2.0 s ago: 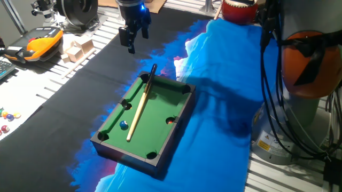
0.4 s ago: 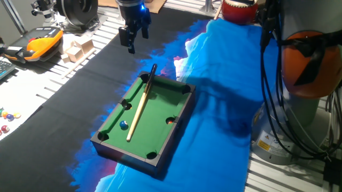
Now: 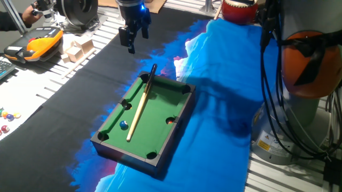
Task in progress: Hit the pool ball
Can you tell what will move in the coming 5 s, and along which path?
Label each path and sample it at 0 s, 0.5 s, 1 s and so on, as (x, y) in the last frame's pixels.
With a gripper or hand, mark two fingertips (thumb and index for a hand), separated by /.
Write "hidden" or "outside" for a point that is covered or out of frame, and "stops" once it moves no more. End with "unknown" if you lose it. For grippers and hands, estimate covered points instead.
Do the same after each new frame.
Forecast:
human hand: (36, 5)/(42, 14) (36, 5)/(43, 14) (39, 9)/(49, 4) (39, 9)/(49, 5) (39, 9)/(49, 5) (39, 9)/(49, 5) (39, 9)/(49, 5) (38, 8)/(49, 5) (34, 5)/(44, 2) outside outside
gripper: (132, 51)/(145, 38) (132, 51)/(145, 38) (133, 51)/(145, 40) (137, 50)/(142, 45) (140, 48)/(140, 48) stops

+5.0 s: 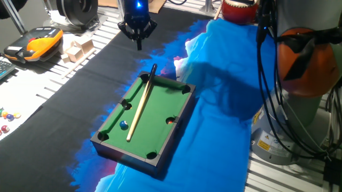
gripper: (139, 48)/(139, 48) (139, 49)/(139, 49) (135, 57)/(138, 57) (133, 63)/(141, 64) (134, 71)/(146, 70) (135, 75)/(147, 75) (134, 76)/(147, 76) (131, 74)/(143, 74) (131, 74)/(143, 74) (132, 74)/(144, 75) (138, 76)/(150, 76)

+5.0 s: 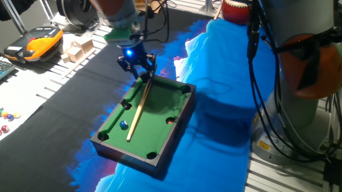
gripper: (138, 76)/(150, 76) (141, 80)/(152, 79) (141, 80)/(153, 80) (139, 79)/(151, 79) (138, 79)/(150, 79) (140, 79)/(148, 80) (140, 79)/(148, 80) (142, 78)/(154, 80) (144, 81)/(156, 82) (146, 81)/(154, 82) (146, 82)/(153, 83)

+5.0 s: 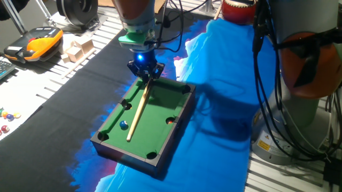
wooden pool cue: (142, 102) (142, 102) (142, 102) (144, 102) (148, 94) (145, 93) (143, 91) (142, 88) (142, 85) (143, 83) (144, 81)
gripper: (146, 82)/(153, 83) (145, 83)/(152, 84) (146, 84)/(152, 85) (148, 84)/(152, 84) (150, 79)/(154, 79) (151, 75)/(155, 76) (151, 75)/(155, 76) (150, 74)/(154, 75) (150, 69)/(154, 70) (152, 65)/(156, 66) (152, 64)/(156, 65)

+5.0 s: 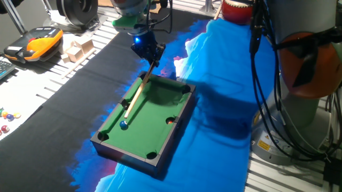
wooden pool cue: (144, 81) (145, 81) (143, 83) (141, 88) (142, 91) (143, 94) (145, 97) (147, 101) (149, 106) (151, 103) (153, 103)
blue pool ball: (123, 125) (123, 125) (122, 126) (120, 130) (118, 133) (117, 135) stops
gripper: (152, 64)/(156, 65) (153, 63)/(157, 64) (153, 64)/(157, 64) (148, 72)/(152, 73) (146, 71)/(150, 72) (145, 74)/(150, 74) (143, 80)/(148, 80) (141, 85)/(146, 84) (140, 88)/(144, 86) (138, 89)/(143, 87) (138, 90)/(142, 88)

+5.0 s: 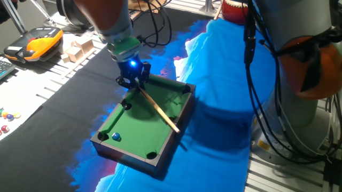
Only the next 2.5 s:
gripper: (138, 91)/(142, 88) (138, 91)/(142, 89) (136, 93)/(143, 88) (133, 93)/(149, 84) (139, 83)/(149, 77) (147, 72)/(148, 71)

